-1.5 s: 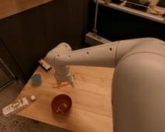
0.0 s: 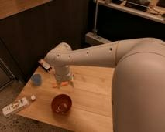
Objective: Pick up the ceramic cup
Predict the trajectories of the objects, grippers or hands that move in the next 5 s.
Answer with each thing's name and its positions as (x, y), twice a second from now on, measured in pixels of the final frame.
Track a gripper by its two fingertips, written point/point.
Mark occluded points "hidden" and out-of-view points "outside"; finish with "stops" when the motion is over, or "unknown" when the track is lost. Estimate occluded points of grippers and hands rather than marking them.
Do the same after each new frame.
robot's right gripper: (57, 87)/(73, 85) (57, 87)/(73, 85) (57, 87)/(73, 85) (54, 84)/(70, 82) (47, 79)/(63, 75) (37, 74)/(52, 69) (31, 72)/(45, 68) (33, 72)/(48, 69) (35, 75)/(49, 72) (36, 77)/(50, 73) (35, 80)/(49, 75)

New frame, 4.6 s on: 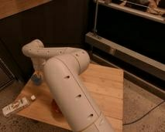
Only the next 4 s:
blue ceramic cup: (37, 80) (37, 80) (37, 80) (38, 80) (37, 78) (35, 74) (34, 73) stops
robot's right gripper: (36, 78)/(49, 74) (35, 81)/(48, 76) (37, 84)/(45, 80) (41, 82)/(42, 81) (41, 78)/(42, 78) (38, 73)/(39, 73) (37, 72)/(38, 71) (39, 72)/(40, 72) (39, 72)/(40, 72)

